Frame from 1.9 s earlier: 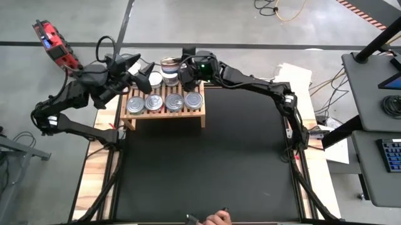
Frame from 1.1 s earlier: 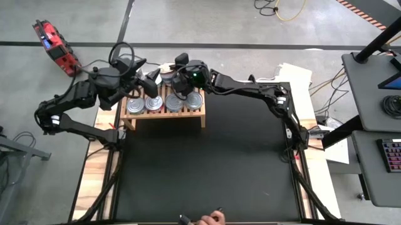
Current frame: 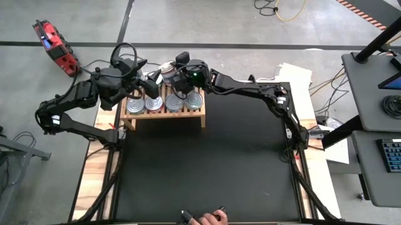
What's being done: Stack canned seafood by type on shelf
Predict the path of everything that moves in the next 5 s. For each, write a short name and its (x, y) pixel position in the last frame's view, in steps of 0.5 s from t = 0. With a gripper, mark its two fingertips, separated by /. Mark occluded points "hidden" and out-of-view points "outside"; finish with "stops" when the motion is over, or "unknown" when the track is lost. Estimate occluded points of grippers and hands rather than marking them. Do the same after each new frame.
left gripper: (147, 60)/(161, 69) (154, 73)/(165, 84) (160, 82)/(167, 94) (161, 78)/(164, 83) (168, 78)/(169, 80) (173, 78)/(174, 80) (173, 75)/(173, 77) (171, 72)/(172, 74) (170, 72)/(171, 74) (175, 76)/(175, 77) (175, 73)/(176, 75)

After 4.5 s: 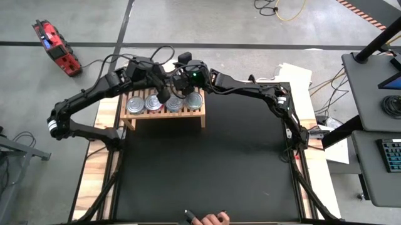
left gripper: (175, 76)/(175, 77) (175, 73)/(176, 75) (174, 73)/(174, 75) (175, 72)/(176, 74) (176, 73)/(177, 75) (175, 74)/(176, 76) (176, 77)/(176, 79) (182, 86)/(182, 87) (189, 91)/(189, 93) (188, 90)/(188, 92) (181, 90)/(181, 92)
right gripper: (172, 63)/(167, 77) (172, 63)/(167, 77) (171, 64)/(168, 78) (171, 64)/(168, 78) (171, 64)/(168, 79) (174, 67)/(173, 82) (184, 75)/(185, 89) (191, 89)/(196, 102) (199, 97)/(207, 110) (210, 91)/(218, 107) (224, 88)/(228, 106)

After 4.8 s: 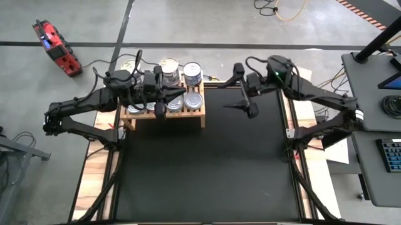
left gripper: (186, 89)/(186, 91) (174, 91)/(174, 92) (164, 102)/(164, 104) (151, 109)/(151, 111) (142, 113)/(142, 115) (142, 119)/(142, 120) (148, 125)/(148, 126) (153, 131)/(153, 132) (156, 133)/(156, 135) stops
right gripper: (217, 88)/(223, 106) (234, 89)/(236, 106) (241, 96)/(243, 112) (247, 104)/(249, 120) (256, 108)/(258, 125) (263, 110)/(264, 126) (262, 110)/(263, 125) (260, 110)/(261, 125) (259, 111)/(259, 125) (258, 113)/(259, 128) (256, 123)/(260, 138)

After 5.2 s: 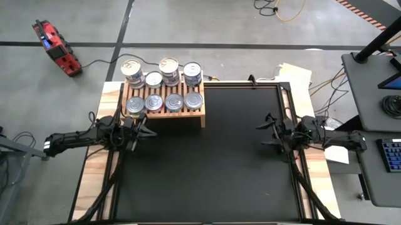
right gripper: (256, 128)/(261, 143) (255, 118)/(253, 133) stops

